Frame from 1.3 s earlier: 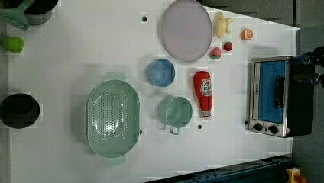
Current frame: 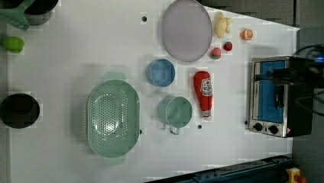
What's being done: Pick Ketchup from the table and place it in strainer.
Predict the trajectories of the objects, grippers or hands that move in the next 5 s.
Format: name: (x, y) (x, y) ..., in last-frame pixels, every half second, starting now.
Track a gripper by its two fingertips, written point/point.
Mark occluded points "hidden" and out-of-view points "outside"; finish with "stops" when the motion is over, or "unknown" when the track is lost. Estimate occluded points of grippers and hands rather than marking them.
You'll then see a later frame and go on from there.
red plush ketchup bottle: (204, 93) (204, 93) (204, 93) (204, 93) (206, 92) (217, 95) (244, 93) (219, 101) (158, 114) (123, 118) (113, 118)
black robot gripper: (256, 77)/(280, 81) (223, 88)/(249, 87) (211, 89)/(234, 90) (199, 95)/(218, 95) (195, 98)/(211, 98) (207, 100)/(222, 100) (231, 97)/(249, 99) (205, 105)/(224, 107) (145, 117)/(165, 118) (112, 120)/(130, 121) (124, 106)/(149, 111)

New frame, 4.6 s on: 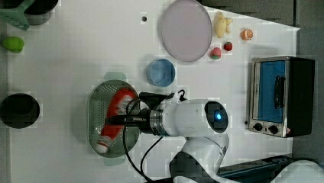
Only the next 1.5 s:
black robot gripper: (106, 121)/(124, 121) (134, 100)/(160, 107) (216, 80)/(235, 99) (286, 81)/(295, 108)

